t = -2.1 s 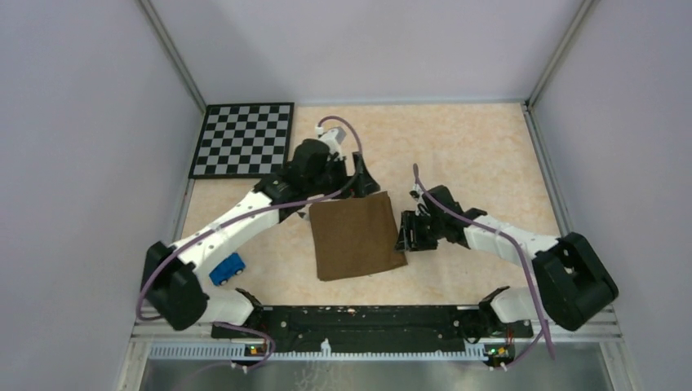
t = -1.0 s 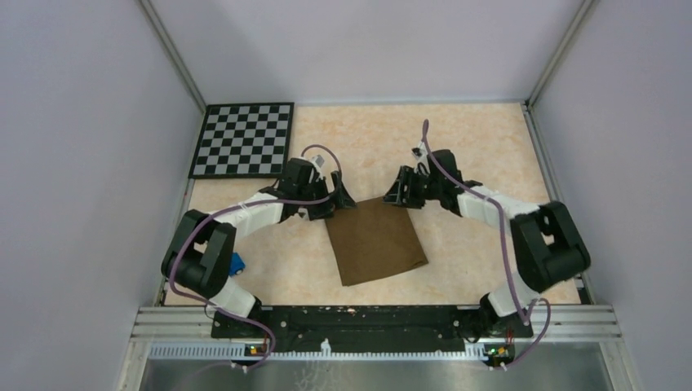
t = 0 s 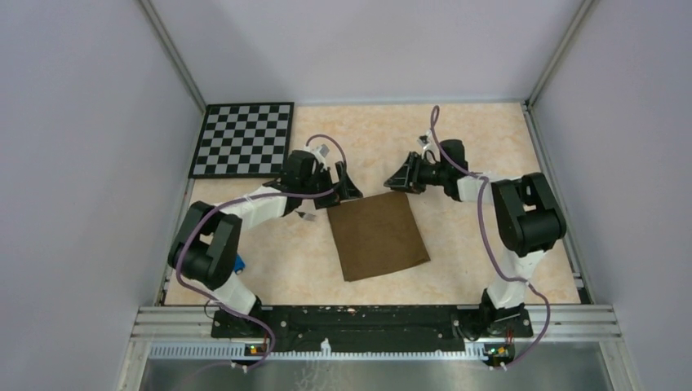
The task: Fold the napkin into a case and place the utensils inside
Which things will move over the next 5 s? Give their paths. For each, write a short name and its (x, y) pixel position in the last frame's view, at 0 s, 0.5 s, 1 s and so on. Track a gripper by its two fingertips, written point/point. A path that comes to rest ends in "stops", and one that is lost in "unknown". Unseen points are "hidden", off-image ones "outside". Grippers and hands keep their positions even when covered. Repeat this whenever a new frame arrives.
brown cloth napkin: (377, 235) (375, 234) (384, 239) (384, 235) (385, 234) (387, 233) stops
robot's left gripper: (341, 202)/(361, 194) (336, 204)/(358, 198) (340, 209)/(360, 202) (354, 216)/(373, 208) (356, 209)/(375, 201) (356, 209)/(375, 202) (340, 190)/(361, 185) (270, 187)/(298, 179) (252, 194)/(280, 184) (251, 195)/(280, 186) (295, 210)/(319, 199)
robot's right gripper: (385, 184)/(390, 187) (391, 196)/(398, 199) (403, 239)/(410, 242) (411, 255)/(419, 260) (406, 260)/(413, 263) (422, 256)/(431, 261) (430, 241)/(440, 245) (361, 263)/(378, 256) (355, 273)/(369, 265) (367, 269)/(371, 267) (367, 265)/(367, 265)

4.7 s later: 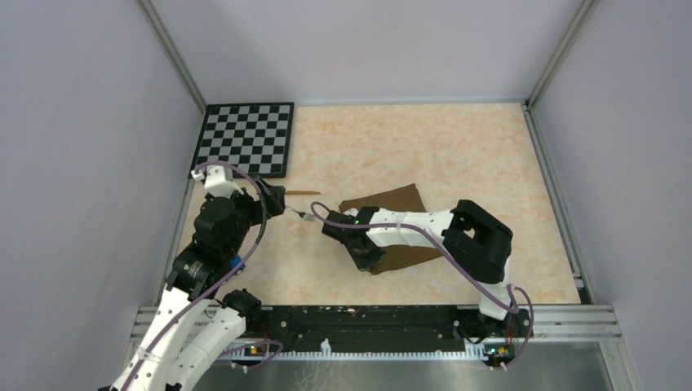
brown cloth napkin: (390, 229) (389, 228) (386, 231) (382, 236) (377, 241) (377, 244) (379, 246) (380, 246) (382, 247) (386, 247) (390, 248)
robot's left gripper: (254, 196)/(282, 187) (316, 231)/(335, 216) (339, 229)/(350, 214) (341, 215)/(344, 211) (321, 218)/(321, 218) (333, 220)/(333, 220) (339, 223)/(339, 223) (340, 223)/(340, 223) (341, 222)/(341, 222) (337, 223)/(354, 213) (342, 212)/(369, 201)
robot's right gripper: (370, 267)/(370, 267) (365, 262)/(365, 261) (362, 259)/(362, 259) (363, 259)/(364, 259) (354, 273)/(354, 273) (376, 269)/(376, 269) (384, 270)/(385, 269) (367, 248)/(380, 241) (353, 242)/(361, 236) (361, 239)/(361, 239) (371, 239)/(371, 239)

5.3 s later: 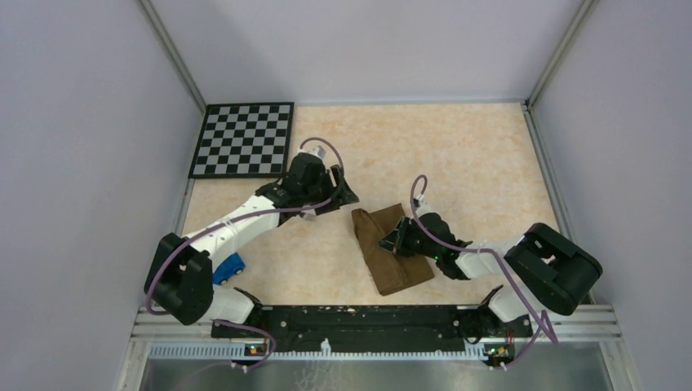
robot's left gripper: (340, 206)/(357, 199) (359, 208)/(359, 208) (363, 212)/(363, 212) (364, 201)/(365, 201) (361, 214)/(361, 214) (367, 214)/(367, 214) (368, 214)/(368, 214) (368, 218)/(368, 218) stops
robot's right gripper: (378, 242)/(378, 242) (381, 242)/(381, 242) (381, 243)/(381, 243) (380, 244)/(380, 244) (374, 243)/(374, 243) (372, 244)/(372, 244) (371, 245)/(371, 245) (370, 248)/(370, 248) (374, 240)/(384, 239) (351, 241)/(352, 241) (371, 266)/(374, 265)

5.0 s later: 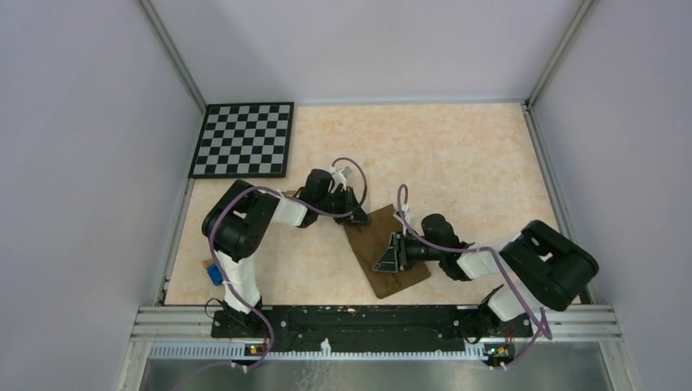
brown cloth napkin: (387, 251) (385, 250) (386, 249) (386, 247) (386, 245) (384, 241) (387, 230) (387, 226) (385, 226) (383, 227) (379, 227)
robot's left gripper: (369, 220)/(371, 220) (363, 205)/(374, 204) (363, 226)/(363, 226) (363, 225)/(363, 225) (362, 221)/(362, 221) (366, 218)/(366, 218) (370, 205)/(370, 205) (368, 197)/(384, 199) (391, 247)/(409, 254) (401, 254)/(415, 260) (403, 258)/(403, 258)
robot's right gripper: (372, 266)/(376, 265) (374, 268)/(378, 267) (363, 281)/(367, 278) (378, 291)/(382, 288) (363, 278)/(368, 276) (373, 288)/(377, 286) (414, 234)/(425, 238) (410, 249)/(413, 250) (442, 224)/(459, 236) (444, 225)/(461, 237) (435, 227)/(451, 237)

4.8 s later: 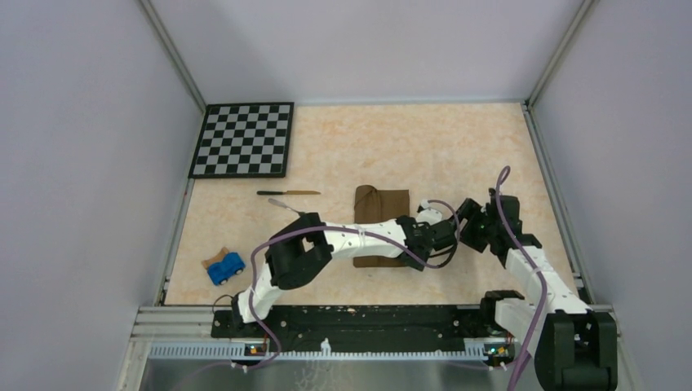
robot's left gripper: (400, 257)/(413, 262) (391, 262)/(391, 262) (394, 260)/(394, 260) (393, 263)/(393, 263) (393, 262)/(412, 269) (381, 200)/(381, 200) (377, 214)/(377, 214) (380, 215)/(380, 215) (374, 219)/(375, 219) (359, 219)/(360, 219) (358, 227)/(358, 227)
robot's right gripper: (442, 226)/(459, 237) (420, 224)/(432, 234) (401, 222)/(409, 231) (403, 221)/(407, 226) (404, 221)/(404, 221) (404, 223)/(404, 223) (405, 218)/(405, 218) (381, 212)/(381, 212) (376, 210)/(376, 210) (376, 212)/(376, 212) (364, 212)/(364, 212)

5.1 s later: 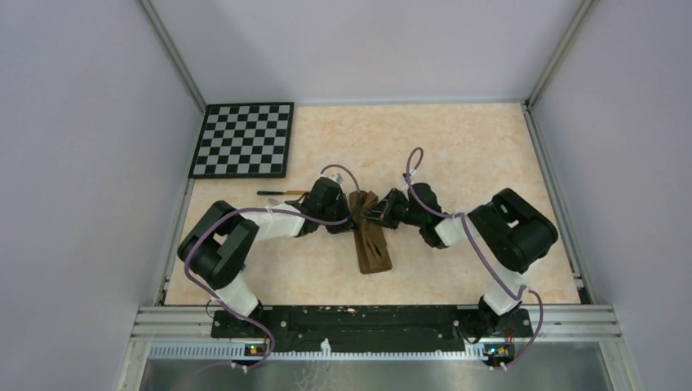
robot's left gripper: (358, 228)/(358, 228) (358, 227)/(358, 227) (351, 225)/(362, 223) (362, 237)/(364, 237) (367, 240)/(367, 240) (367, 240)/(367, 240) (348, 236)/(367, 232) (344, 206)/(349, 205) (348, 207)/(359, 210) (351, 203)/(357, 205) (355, 201)/(358, 202)

